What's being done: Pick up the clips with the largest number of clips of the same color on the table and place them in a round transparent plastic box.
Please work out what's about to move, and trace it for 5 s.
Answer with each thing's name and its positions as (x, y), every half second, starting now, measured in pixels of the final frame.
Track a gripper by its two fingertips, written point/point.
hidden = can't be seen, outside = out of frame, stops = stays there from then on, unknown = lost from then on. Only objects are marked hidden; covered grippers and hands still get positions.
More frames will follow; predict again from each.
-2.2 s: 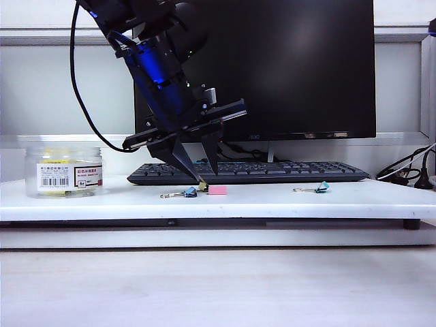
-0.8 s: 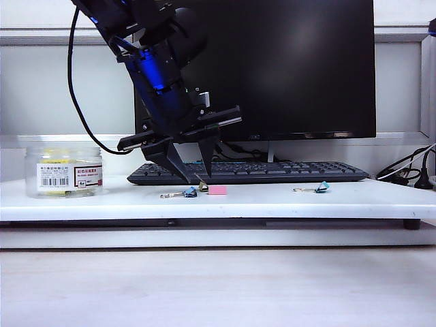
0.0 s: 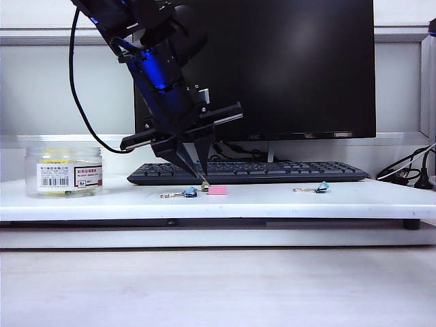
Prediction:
yellow binder clip: (204, 185) (211, 185) (212, 185) (212, 184) (212, 184) (212, 184) (214, 184) (220, 184) (220, 184) (224, 184) (227, 185)
robot's left gripper: (203, 179)/(211, 177) (211, 188)/(215, 186) (214, 185)/(215, 184) (218, 161)/(219, 161) (206, 168)/(224, 163) (207, 184)/(228, 179) (211, 181)/(226, 177) (218, 177)/(223, 176) (211, 180)/(223, 177) (220, 179)/(231, 175) (225, 175)/(230, 173)

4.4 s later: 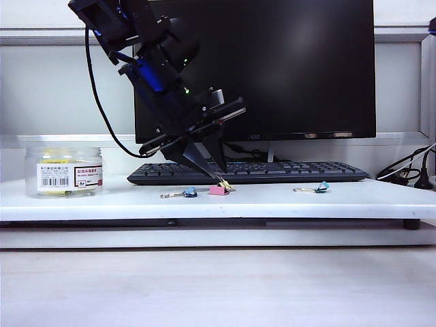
yellow binder clip: (223, 184) (227, 185) (229, 185) (234, 185) (232, 177) (213, 154) (156, 118) (96, 111) (72, 126) (71, 135) (77, 165)
robot's left gripper: (220, 179)/(231, 175) (223, 176)/(232, 173) (225, 176)/(230, 174) (235, 179)/(236, 179) (235, 175)/(235, 175) (219, 153)/(219, 153) (173, 97)/(173, 97) (95, 84)/(95, 84) (78, 125)/(78, 125) (79, 128)/(79, 128) (73, 129)/(89, 130)

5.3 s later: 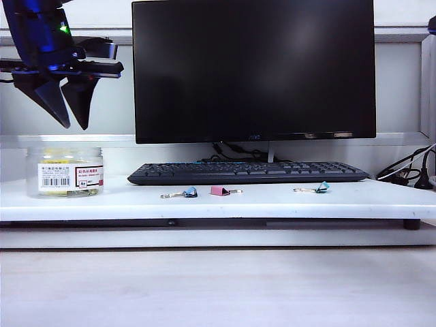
robot's left gripper: (73, 129)/(88, 130) (87, 114)/(102, 112) (90, 50)/(104, 39) (95, 82)/(109, 72) (59, 30)/(73, 21) outside outside outside outside outside outside

